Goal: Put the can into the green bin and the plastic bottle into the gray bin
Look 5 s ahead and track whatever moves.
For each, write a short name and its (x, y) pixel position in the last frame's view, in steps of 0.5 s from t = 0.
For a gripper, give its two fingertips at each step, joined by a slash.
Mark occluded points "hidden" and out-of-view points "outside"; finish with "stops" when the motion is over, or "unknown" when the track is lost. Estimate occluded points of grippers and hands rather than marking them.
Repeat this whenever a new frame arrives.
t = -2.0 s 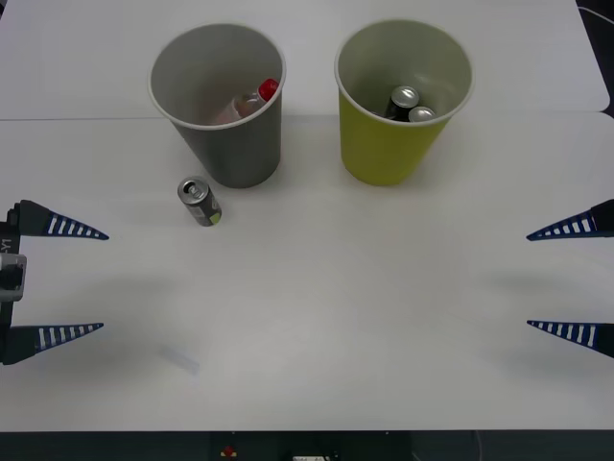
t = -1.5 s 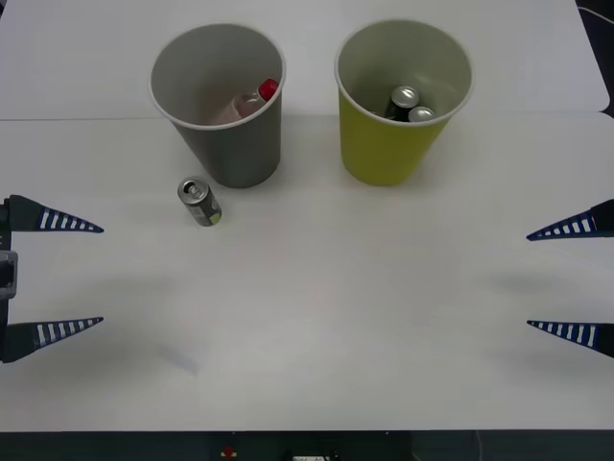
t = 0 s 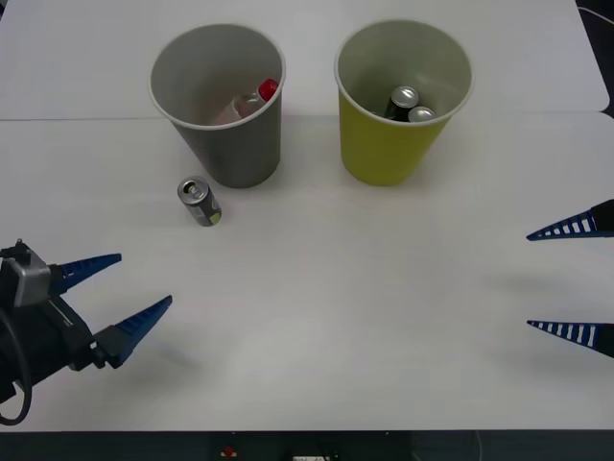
black soda can: (200, 202) (200, 202) (200, 202) (200, 202) (200, 202) (200, 202) (200, 202) (199, 202) (197, 203) (187, 214) (162, 218)
robot's left gripper: (166, 300)/(120, 260) (172, 282)/(119, 260) (201, 262)/(149, 246) (213, 243)/(163, 230) (222, 226)/(172, 214) (225, 213)/(175, 201) (228, 203)/(179, 192) (220, 199)/(192, 192) (209, 196)/(205, 196) (203, 205)/(200, 204) (181, 217)/(178, 215)

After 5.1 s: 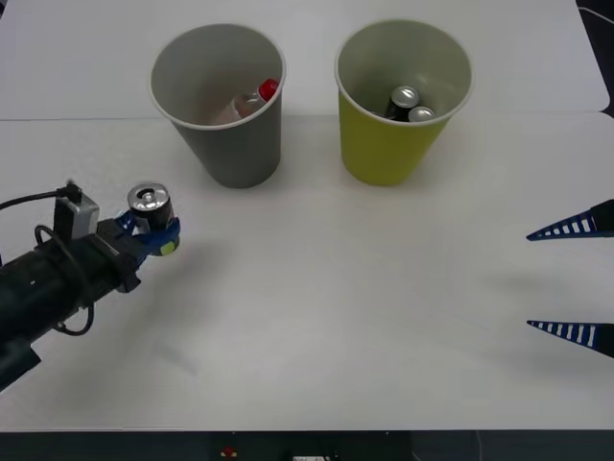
black soda can: (154, 219) (162, 207) (191, 192) (234, 164) (287, 121) (343, 68) (386, 44) (402, 56) (396, 73) (387, 98) (386, 100)
robot's left gripper: (172, 215)/(169, 213) (172, 205)/(169, 203) (211, 192)/(208, 191) (248, 169)/(245, 166) (302, 129)/(299, 126) (350, 67)/(347, 64) (402, 27)/(398, 25) (408, 44)/(405, 41) (417, 66)/(388, 37) (421, 65)/(376, 13) (348, 119)/(311, 52)

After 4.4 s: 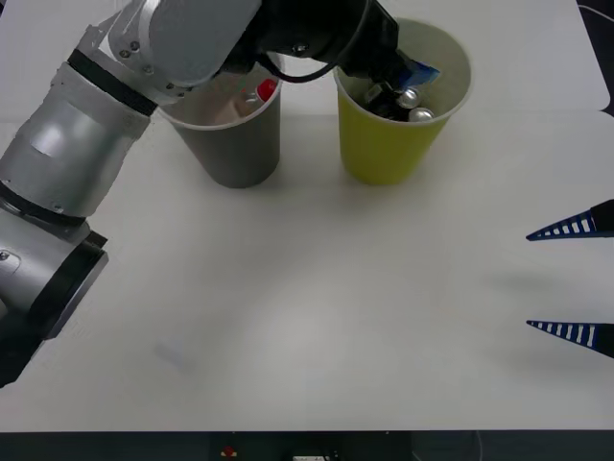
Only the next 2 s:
robot's left gripper: (427, 63)/(381, 12) (365, 103)/(326, 39) (279, 185)/(250, 112) (202, 251)/(183, 174) (148, 292)/(138, 219)

